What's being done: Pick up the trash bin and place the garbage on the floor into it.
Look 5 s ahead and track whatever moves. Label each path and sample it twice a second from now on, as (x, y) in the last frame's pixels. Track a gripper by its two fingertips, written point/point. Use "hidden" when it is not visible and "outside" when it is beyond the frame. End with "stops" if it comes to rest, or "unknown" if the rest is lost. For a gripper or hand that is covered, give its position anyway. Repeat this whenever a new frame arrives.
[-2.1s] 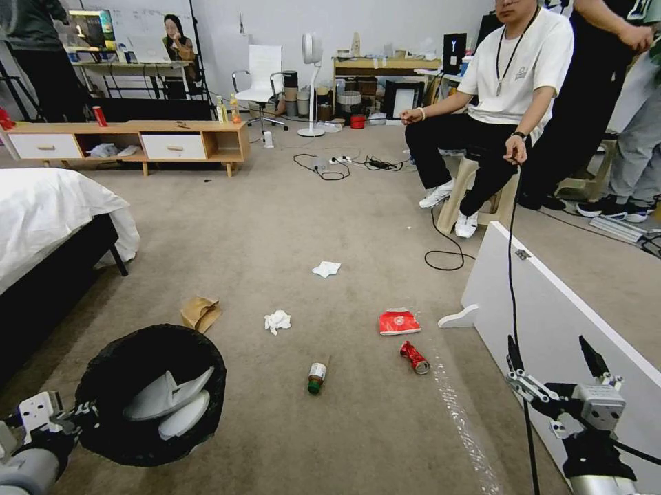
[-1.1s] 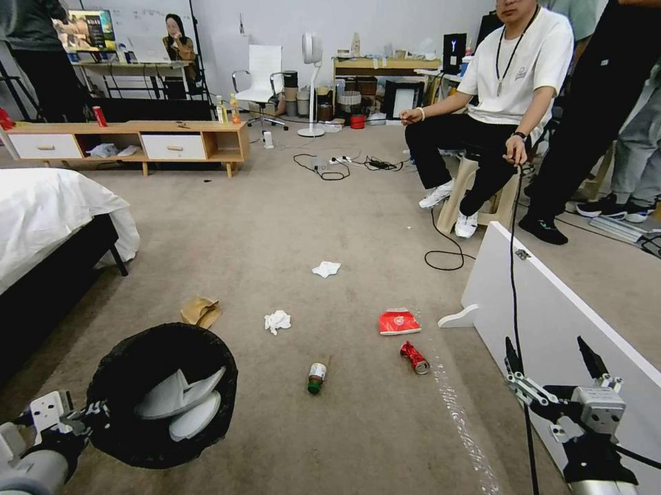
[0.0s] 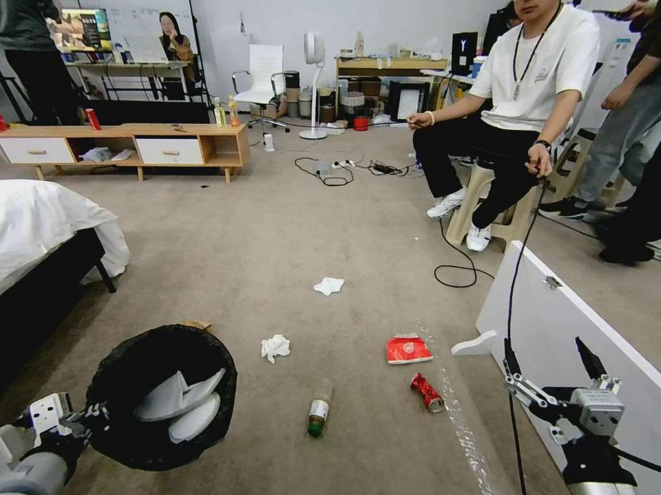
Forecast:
black trash bin: (162, 397) (162, 398) (162, 399) (161, 401) (156, 405) (152, 410) (152, 415) (157, 420) (164, 425) (163, 427) (158, 429)
plastic bottle with green cap: (319, 408) (320, 415) (320, 415) (320, 416) (320, 419) stops
crushed red can: (428, 393) (430, 399) (430, 399) (430, 400) (431, 403) stops
robot's left gripper: (104, 399)/(106, 398) (105, 400)/(107, 399) (105, 400)/(107, 399) (105, 400)/(107, 399) (104, 401)/(106, 400) (95, 409)/(97, 408) (96, 417)/(98, 416) (100, 420)/(102, 420) (108, 426)/(109, 425) (107, 428)/(108, 427) (101, 433)/(103, 432)
robot's right gripper: (578, 345)/(507, 345) (579, 344)/(507, 344) (577, 345)/(506, 345) (577, 345)/(506, 345) (578, 344)/(506, 345) (584, 342)/(512, 341) (565, 349)/(501, 342) (509, 365)/(457, 355) (466, 396)/(418, 402) (453, 412)/(410, 406) (424, 417)/(386, 408)

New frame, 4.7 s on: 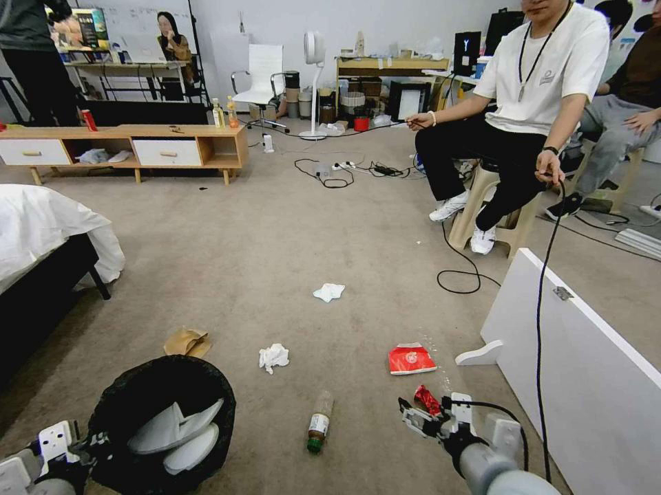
black trash bin: (161, 427) (157, 430) (151, 433) (148, 434) (149, 434) (148, 434) (148, 435) (149, 435) (150, 436) (152, 427) (154, 416)
plastic bottle with green cap: (319, 423) (319, 423) (319, 423) (319, 423) (319, 423) (319, 423) (319, 423) (320, 423) (320, 424) (329, 403) (341, 378)
robot's left gripper: (105, 429)/(106, 428) (99, 434)/(100, 433) (94, 438)/(96, 437) (90, 440)/(91, 439) (90, 441)/(92, 441) (89, 441)/(91, 440) (87, 442)/(89, 441) (89, 441)/(91, 440) (91, 442)/(93, 441) (93, 443)/(95, 442) (98, 434)/(99, 433)
robot's right gripper: (443, 410)/(402, 402) (410, 418)/(373, 408) (378, 417)/(343, 404) (360, 424)/(328, 410) (352, 429)/(320, 416) (343, 431)/(311, 421) (332, 424)/(300, 415) (332, 422)/(301, 414) (332, 427)/(309, 421) (330, 439)/(319, 437) (347, 421)/(338, 419)

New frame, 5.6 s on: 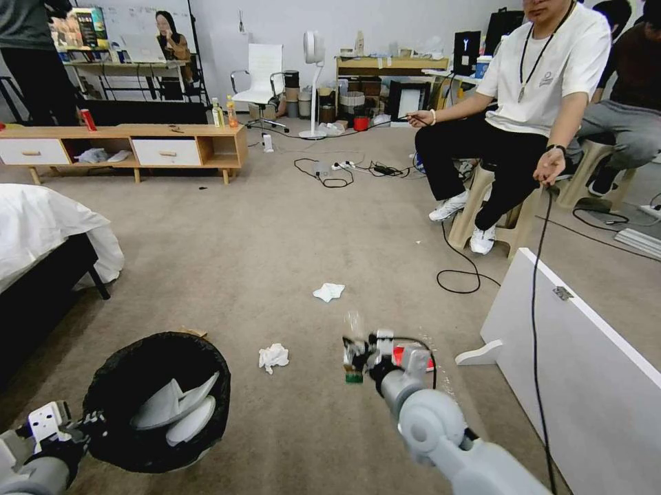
black trash bin: (157, 402) (169, 398) (176, 396) (181, 395) (186, 393) (190, 394) (193, 394) (193, 396) (193, 397) (190, 399) (187, 400)
plastic bottle with green cap: (354, 348) (310, 279) (261, 287) (211, 315) (174, 343) (181, 362) (184, 374) (188, 383) (190, 395) (182, 419) (177, 423)
robot's left gripper: (101, 408)/(103, 407) (114, 399)/(115, 398) (132, 394)/(134, 394) (136, 392)/(137, 391) (134, 389)/(135, 389) (138, 390)/(139, 389) (140, 391)/(141, 390) (141, 393)/(143, 392) (140, 393)/(141, 393) (139, 395)/(140, 394) (132, 396)/(133, 396)
robot's right gripper: (355, 339)/(345, 338) (306, 260)/(295, 261) (193, 244)/(178, 246) (157, 300)/(140, 307) (170, 335)/(154, 343) (180, 353)/(165, 362) (184, 368)/(170, 377) (197, 375)/(183, 385) (213, 363)/(175, 390) (221, 314)/(175, 336) (339, 173)/(300, 171)

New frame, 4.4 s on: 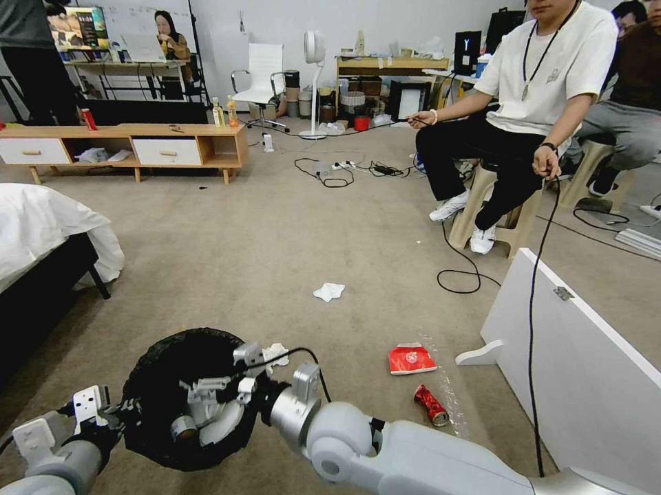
black trash bin: (191, 399) (187, 400) (185, 401) (175, 415) (176, 427) (185, 430) (185, 428) (182, 430) stops
plastic bottle with green cap: (183, 418) (178, 422) (176, 424) (164, 443) (164, 457) (173, 458) (174, 457) (171, 458) (169, 462) stops
crushed red can: (432, 406) (432, 406) (432, 406) (432, 406) (432, 406) (431, 406) (421, 402) (389, 394) (377, 391) (377, 391) (377, 398)
robot's left gripper: (139, 395)/(141, 394) (135, 396)/(136, 396) (128, 396)/(130, 396) (111, 413)/(113, 412) (118, 429)/(120, 428) (129, 426)/(131, 426) (130, 426)/(131, 425) (125, 428)/(127, 427) (120, 431)/(122, 431) stops
robot's right gripper: (218, 338)/(173, 365) (299, 190)/(258, 192) (491, 174)/(446, 172) (564, 239)/(497, 242) (563, 291)/(496, 291) (560, 309)/(494, 307) (557, 310)/(491, 309) (555, 310)/(490, 309) (552, 313)/(487, 313) (550, 317)/(485, 317) (548, 318)/(483, 319)

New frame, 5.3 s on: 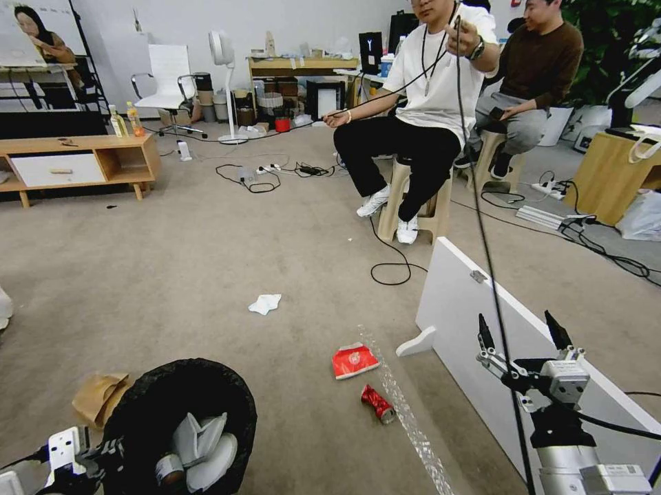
black trash bin: (179, 434) (152, 433) (126, 432) (117, 431) (108, 429) (99, 428) (118, 425) (136, 423) (143, 423) stops
plastic bottle with green cap: (168, 465) (145, 468) (122, 470) (114, 469) (107, 468) (99, 466) (115, 461) (131, 456) (137, 455) stops
crushed red can: (378, 404) (381, 418) (383, 432) stops
robot's left gripper: (122, 434)/(123, 433) (112, 437)/(113, 437) (54, 441)/(56, 440) (27, 440)/(29, 439) (30, 442)/(32, 441) (34, 442)/(36, 441) (51, 434)/(52, 433) (72, 429)/(74, 428) (88, 429)/(90, 429) (86, 431)/(87, 430) (82, 432)/(84, 431)
robot's right gripper: (547, 319)/(482, 320) (546, 317)/(481, 319) (544, 315)/(480, 317) (538, 314)/(475, 318) (534, 314)/(471, 319) (530, 313)/(467, 322) (487, 317)/(436, 323) (452, 368)/(408, 375) (450, 410)/(409, 415) (428, 422)/(391, 430) (407, 426)/(372, 436)

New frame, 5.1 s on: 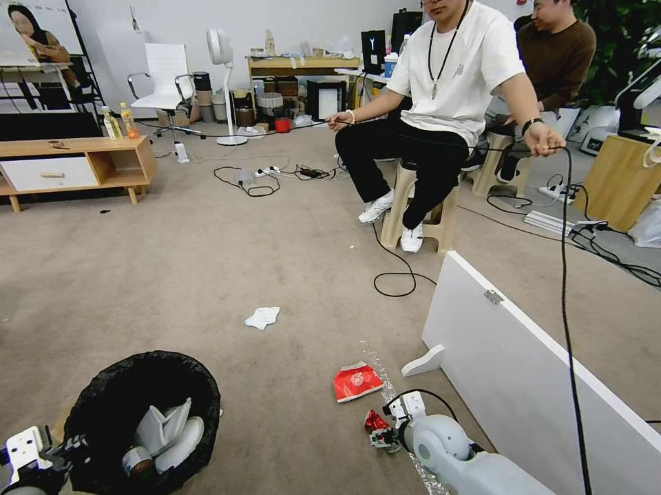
black trash bin: (143, 426) (141, 428) (142, 429) (144, 431) (145, 433) (146, 427) (146, 419) (147, 407) (154, 404) (151, 401) (150, 398)
plastic bottle with green cap: (136, 459) (135, 461) (136, 463) (137, 465) (139, 467) (139, 460) (139, 452) (142, 439) (148, 435) (147, 431) (147, 429)
crushed red can: (383, 432) (383, 432) (390, 438) (398, 445) (406, 452) (399, 413) (388, 361) (276, 289) (177, 328) (160, 374) (165, 393)
robot's left gripper: (82, 432)/(83, 431) (82, 434)/(84, 433) (81, 436)/(83, 435) (85, 437)/(87, 436) (87, 439)/(88, 438) (90, 438)/(92, 437) (85, 423)/(87, 422) (85, 416)/(87, 416) (97, 408)/(99, 407) (91, 402)/(92, 401) (95, 400)/(96, 399)
robot's right gripper: (405, 425)/(371, 435) (387, 421)/(355, 431) (388, 426)/(357, 436) (408, 436)/(377, 446) (411, 445)/(398, 450) (417, 440)/(408, 443) (380, 338)/(370, 341) (324, 294)/(313, 298) (184, 294)/(168, 300) (154, 370)/(138, 380) (160, 389)/(145, 400)

